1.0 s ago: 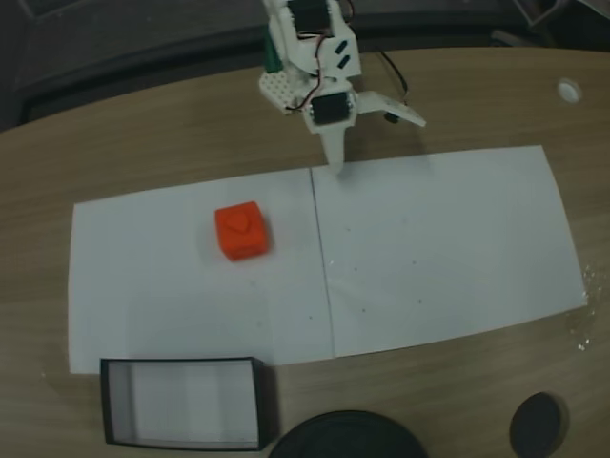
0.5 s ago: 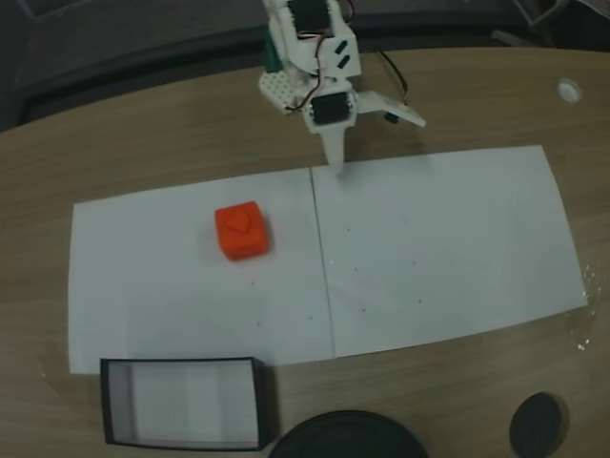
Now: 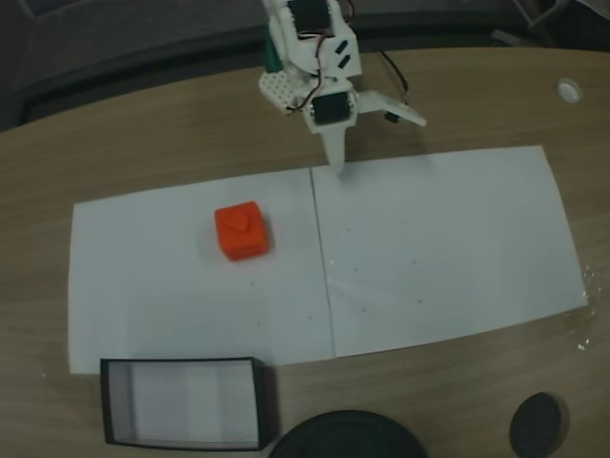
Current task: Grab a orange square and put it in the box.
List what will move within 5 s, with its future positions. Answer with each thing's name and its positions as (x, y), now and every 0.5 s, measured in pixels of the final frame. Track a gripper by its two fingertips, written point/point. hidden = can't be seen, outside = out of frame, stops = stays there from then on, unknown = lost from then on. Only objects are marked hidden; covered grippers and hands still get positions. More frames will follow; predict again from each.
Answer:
orange cube: (241, 231) (241, 231) (241, 231) (241, 231) (241, 231) (241, 231) (241, 231) (241, 231) (242, 230) (239, 247) (252, 297)
gripper: (336, 171)/(336, 171) (342, 188)/(344, 193) (252, 186)/(217, 189) (277, 158)/(250, 167) (268, 163)/(235, 195) (265, 183)/(234, 242) (253, 199)/(217, 262) (253, 206)/(237, 246) (249, 213)/(237, 243) (232, 225)/(220, 250) (267, 276)/(261, 302)

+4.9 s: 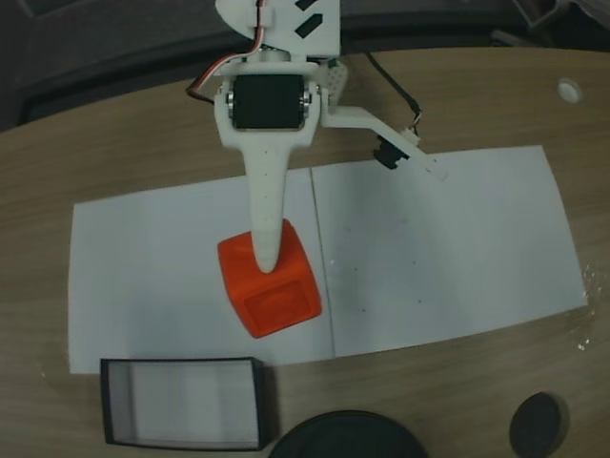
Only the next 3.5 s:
orange cube: (270, 279) (180, 372) (154, 384) (209, 399) (229, 413) stops
gripper: (271, 249)/(266, 270) (194, 363)/(179, 392) (159, 364)/(142, 391) (158, 354)/(124, 409) (151, 302)/(149, 303) (219, 170)/(219, 170) (318, 55)/(318, 55) (319, 90)/(319, 90)

